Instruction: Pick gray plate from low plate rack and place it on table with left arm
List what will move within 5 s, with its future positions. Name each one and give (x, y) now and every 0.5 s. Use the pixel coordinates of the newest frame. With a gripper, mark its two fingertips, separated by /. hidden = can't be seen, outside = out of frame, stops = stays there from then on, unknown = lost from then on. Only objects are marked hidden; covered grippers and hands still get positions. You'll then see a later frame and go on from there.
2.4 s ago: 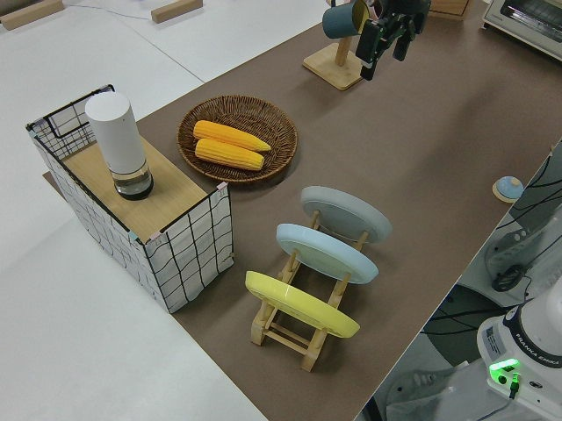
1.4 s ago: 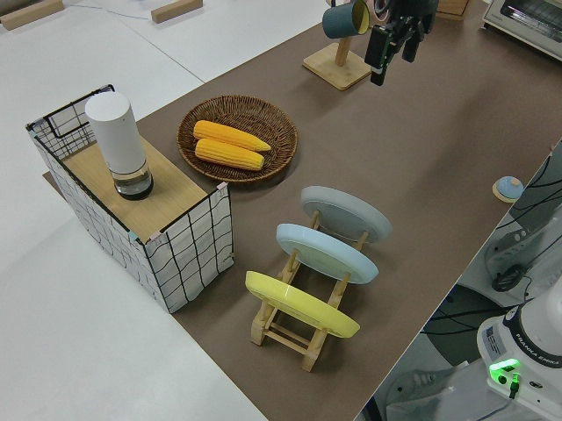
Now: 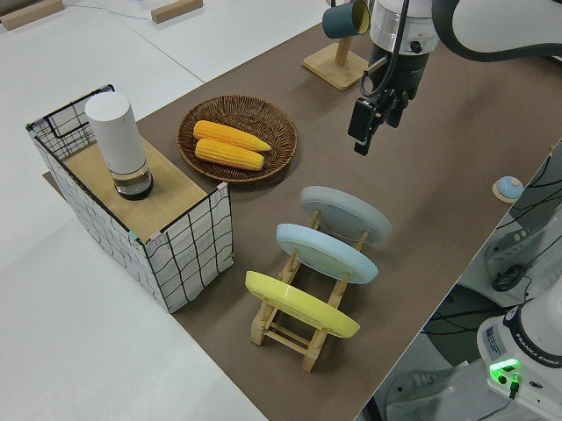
gray plate: (346, 215) (346, 215) (346, 215) (346, 215) (347, 213) (347, 212) (353, 204) (374, 181) (395, 158) (414, 137) (431, 117)
black robot gripper: (360, 153)/(393, 125) (351, 172)/(383, 145) (343, 192)/(373, 165) (335, 210)/(363, 184) (338, 210)/(358, 190) (341, 209)/(353, 196) (349, 202)/(355, 194) (371, 177)/(377, 170) (392, 153)/(399, 145) (409, 133)/(415, 125) (420, 119)/(426, 111)

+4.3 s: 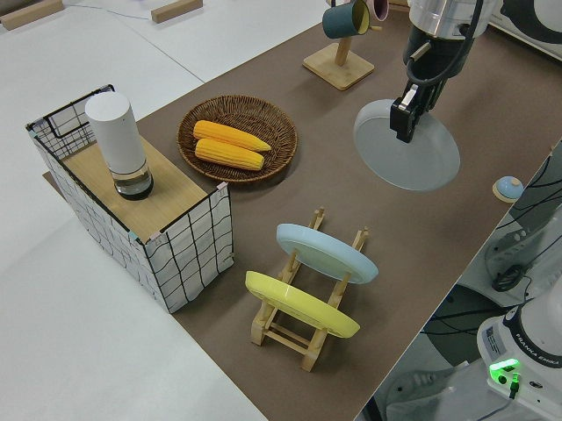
gray plate: (407, 146) (423, 126) (433, 115) hidden hidden hidden hidden hidden (398, 178) stops
black robot gripper: (404, 139)/(410, 132) (415, 125)/(421, 118) (416, 125)/(422, 117) (404, 145)/(409, 137) (391, 165)/(395, 156) (385, 180)/(389, 171) (380, 182)/(389, 169) (374, 165)/(394, 144) (373, 139)/(401, 113) (379, 101)/(411, 78) (382, 77)/(416, 58)

